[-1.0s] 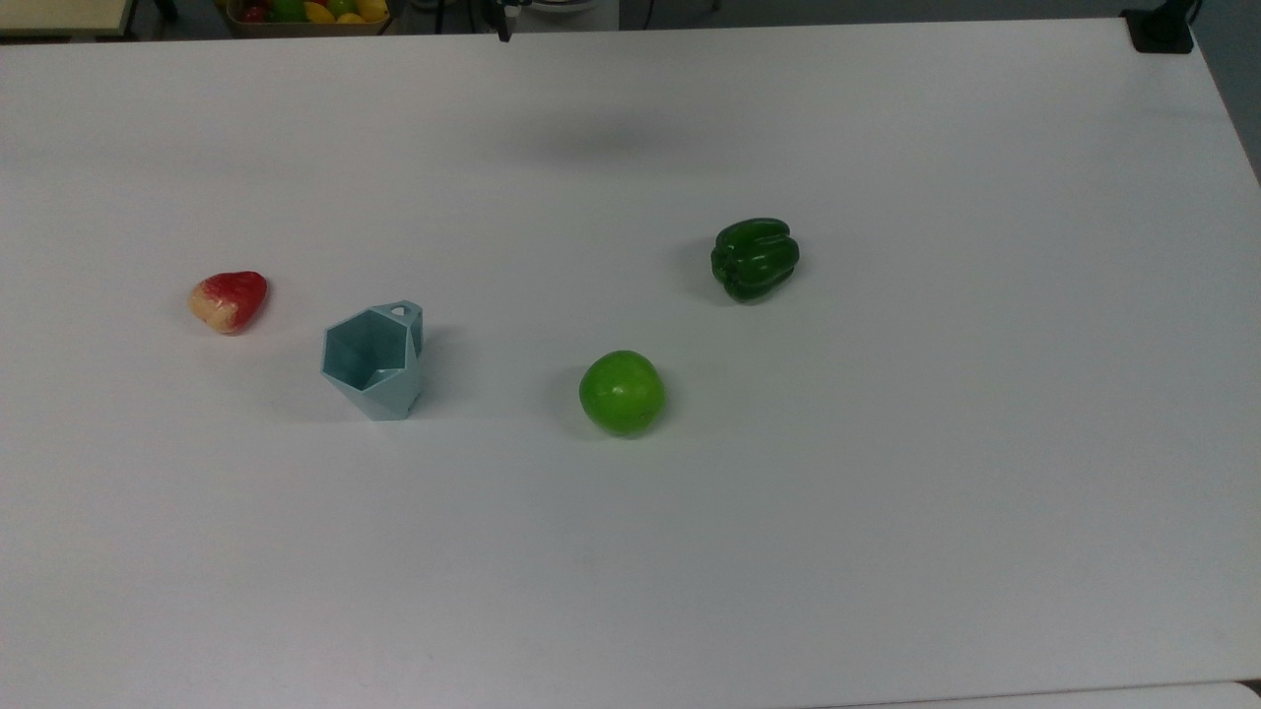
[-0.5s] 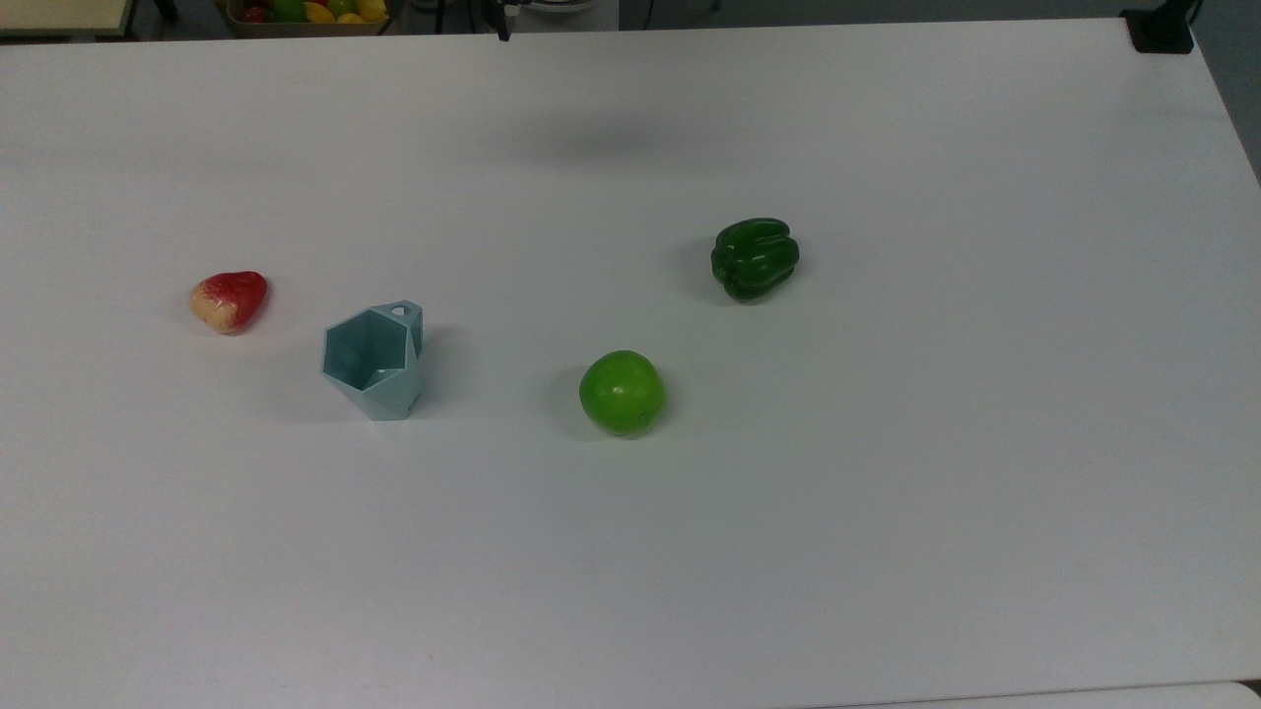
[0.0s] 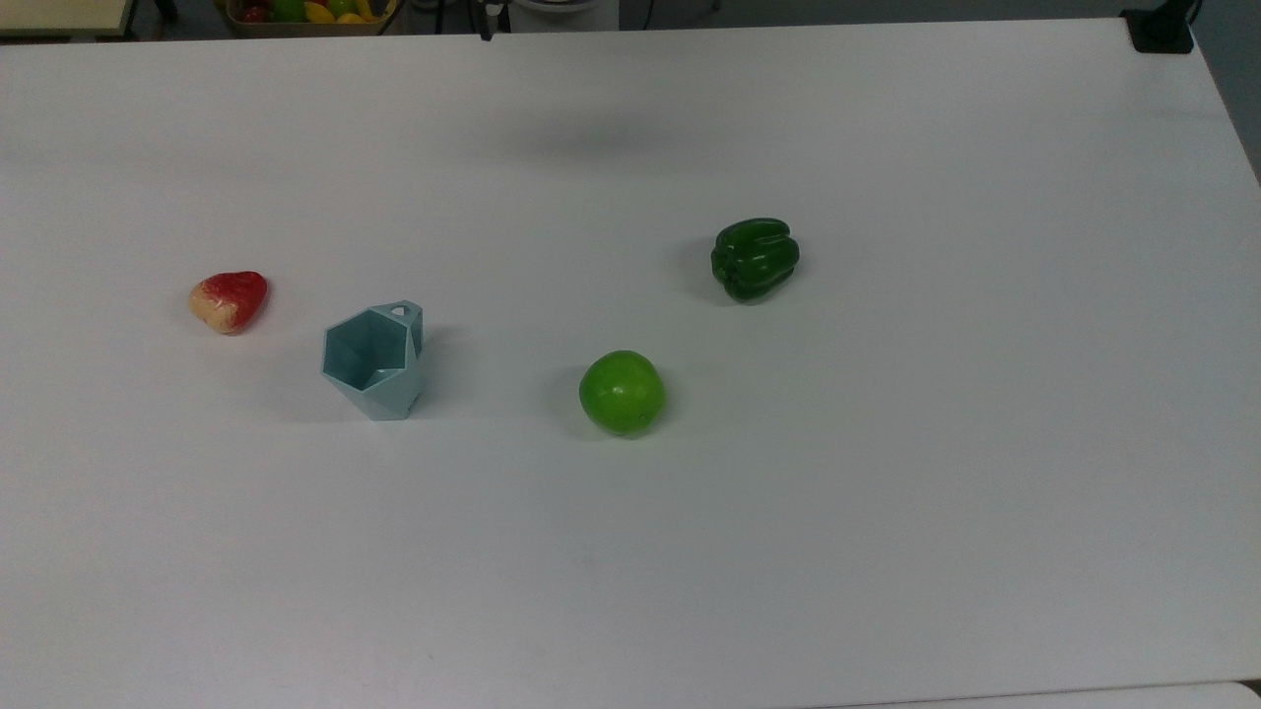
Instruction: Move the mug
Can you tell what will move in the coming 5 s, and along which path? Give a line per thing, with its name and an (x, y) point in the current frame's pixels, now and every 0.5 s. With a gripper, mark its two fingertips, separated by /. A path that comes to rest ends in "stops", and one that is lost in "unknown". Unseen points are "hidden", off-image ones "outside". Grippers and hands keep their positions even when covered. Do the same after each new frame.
light blue hexagonal mug: (374, 362) (374, 362) (374, 362) (374, 362) (374, 362) (374, 362) (374, 362) (374, 363) (366, 362) (314, 326) (132, 188)
gripper: (381, 11)/(480, 33) (313, 64)/(407, 92) (324, 141)/(405, 177) (343, 206)/(416, 247) (370, 266)/(436, 307) (382, 294)/(436, 326) (387, 310)/(433, 338) (396, 320)/(423, 336) (396, 323)/(417, 336) (353, 290)/(375, 303) (171, 147)/(186, 164)

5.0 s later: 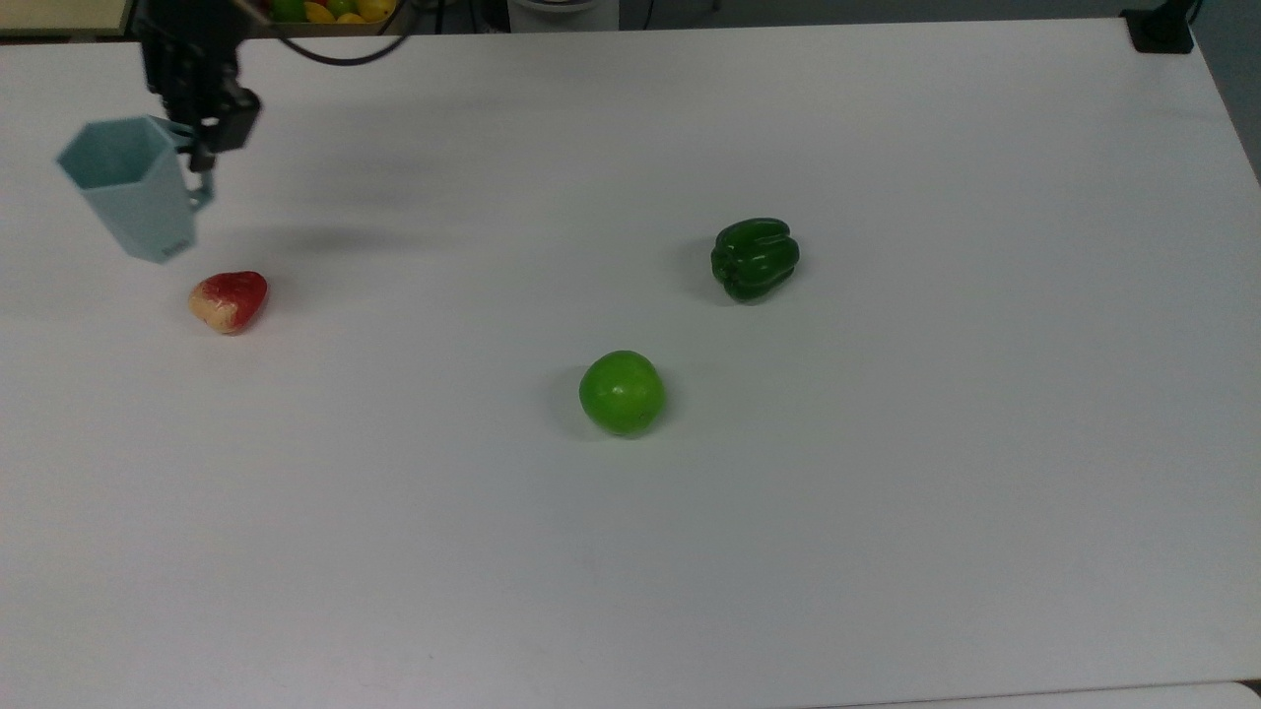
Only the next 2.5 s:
light blue hexagonal mug: (134, 187) (111, 193) (109, 204) stops
gripper: (187, 155)/(204, 171) (132, 148)/(144, 165) (153, 177)/(164, 195) (147, 164)/(177, 210) (190, 101)/(245, 163) outside/(445, 20)

